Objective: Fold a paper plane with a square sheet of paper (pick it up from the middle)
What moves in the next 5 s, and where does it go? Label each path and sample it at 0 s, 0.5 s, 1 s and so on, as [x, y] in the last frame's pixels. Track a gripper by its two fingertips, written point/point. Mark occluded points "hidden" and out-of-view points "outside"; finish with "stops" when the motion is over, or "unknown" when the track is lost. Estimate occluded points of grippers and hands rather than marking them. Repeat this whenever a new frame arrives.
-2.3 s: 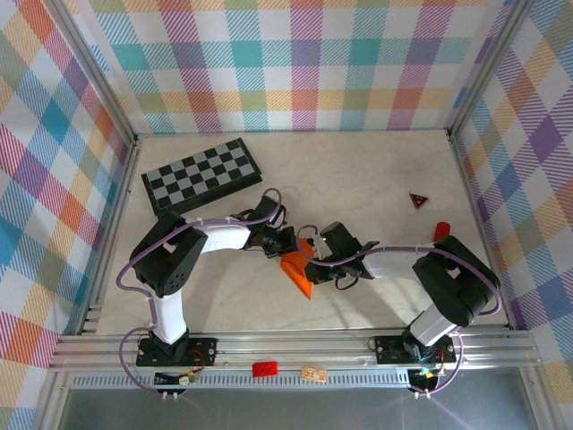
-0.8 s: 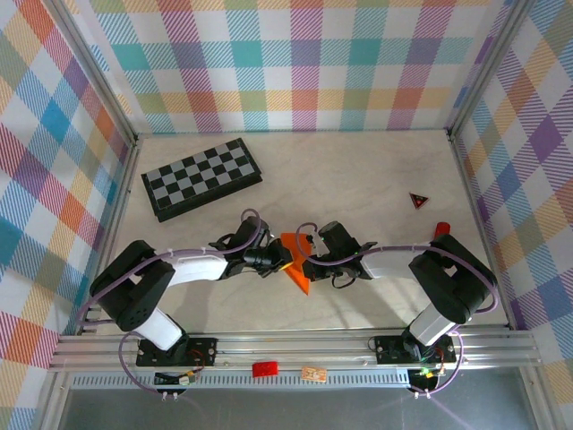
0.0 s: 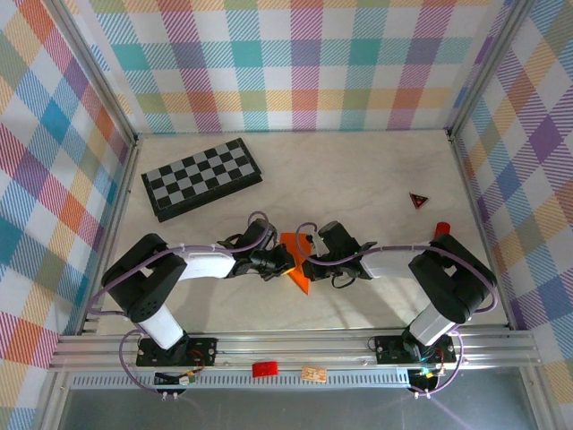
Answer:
robot's right gripper: [305, 270]/[306, 270] [305, 270]/[306, 270] [304, 270]/[306, 270] [301, 268]/[309, 266] [297, 263]/[301, 263] [294, 280]/[295, 280] [306, 292]/[308, 292] [294, 281]/[296, 281] [306, 293]/[309, 293] [303, 285]/[304, 284] [308, 294]/[309, 294]

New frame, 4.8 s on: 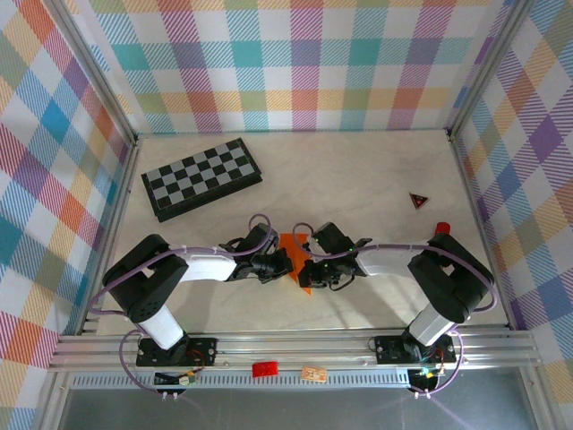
robot's left gripper: [291, 269]/[291, 269] [291, 269]/[291, 269] [289, 268]/[289, 268] [294, 266]/[294, 266] [285, 266]/[285, 266] [274, 259]/[275, 259] [278, 253]/[279, 252] [281, 263]/[282, 263] stops
robot's right gripper: [300, 285]/[301, 285] [306, 289]/[306, 289] [299, 282]/[300, 282] [299, 282]/[299, 282] [298, 281]/[299, 281] [298, 281]/[299, 281] [298, 281]/[298, 281] [297, 280]/[297, 280] [289, 276]/[290, 276] [301, 286]/[303, 286] [297, 285]/[299, 285]

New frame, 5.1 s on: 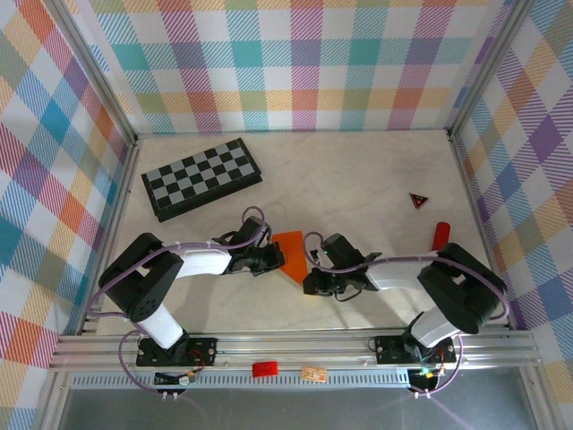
robot's left gripper: [282, 263]/[282, 263] [279, 265]/[280, 264] [262, 256]/[272, 250] [267, 258]/[276, 252] [267, 260]/[275, 254] [275, 257]/[280, 253] [280, 256]/[286, 250] [287, 248]/[293, 243] [289, 248]/[295, 244] [288, 247]/[288, 247] [278, 243]/[278, 243]
robot's right gripper: [304, 290]/[307, 290] [311, 276]/[323, 275] [303, 269]/[316, 268] [304, 267]/[314, 267] [303, 265]/[314, 266] [304, 264]/[314, 265] [308, 267]/[313, 268] [309, 267]/[313, 268] [309, 267]/[313, 268] [308, 266]/[315, 267] [317, 266]/[327, 262]

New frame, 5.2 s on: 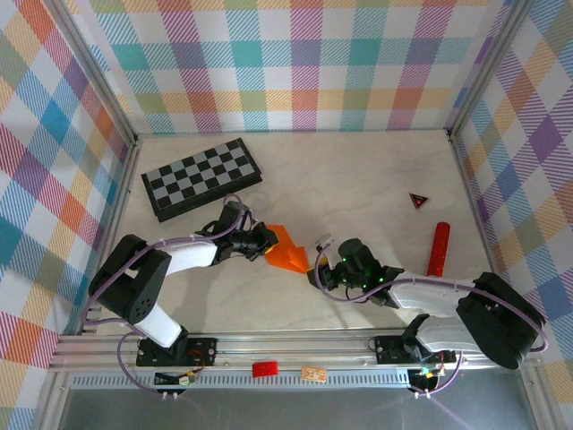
orange folded paper: [284, 251] [282, 250] [280, 249] [279, 248] [278, 248] [278, 248] [275, 249] [271, 251] [287, 245] [292, 244] [292, 245]
robot's left gripper: [278, 243]/[279, 242] [278, 241]/[281, 239] [278, 241]/[281, 239] [279, 240]/[281, 239] [279, 240]/[281, 239] [279, 240]/[281, 239] [267, 243]/[276, 237] [253, 239]/[265, 232] [258, 242]/[267, 237] [263, 244]/[272, 239] [265, 243]/[273, 238]
robot's right gripper: [309, 271]/[318, 263] [298, 273]/[303, 263] [299, 266]/[303, 259] [299, 263]/[301, 259] [298, 263]/[301, 259] [299, 262]/[300, 261] [299, 263]/[300, 262] [293, 264]/[293, 264] [305, 259]/[306, 259] stops

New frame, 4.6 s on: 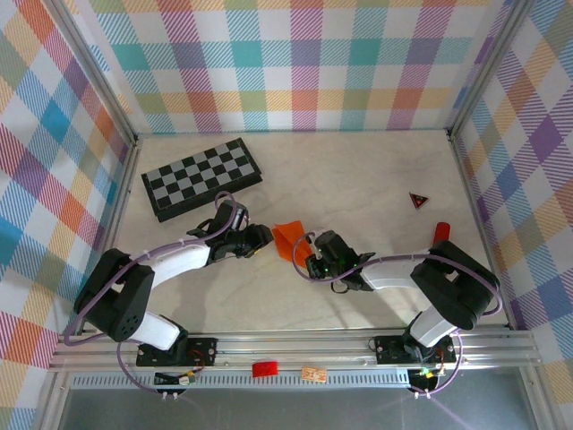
robot's left gripper: [264, 244]/[272, 239] [266, 242]/[273, 237] [275, 243]/[278, 241] [290, 243]/[292, 241] [291, 245]/[293, 243] [292, 244]/[295, 242] [291, 241]/[293, 240] [296, 247]/[298, 246] stops

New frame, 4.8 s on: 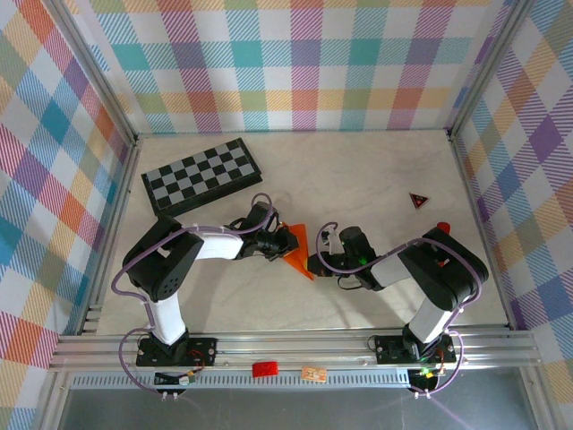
robot's right gripper: [305, 265]/[305, 265] [305, 265]/[305, 265] [305, 265]/[305, 265] [304, 264]/[311, 264] [313, 252]/[317, 253] [299, 255]/[299, 255] [300, 265]/[301, 265] [305, 270]/[306, 271] [296, 260]/[297, 260] [300, 269]/[302, 269] [302, 271]/[303, 272]

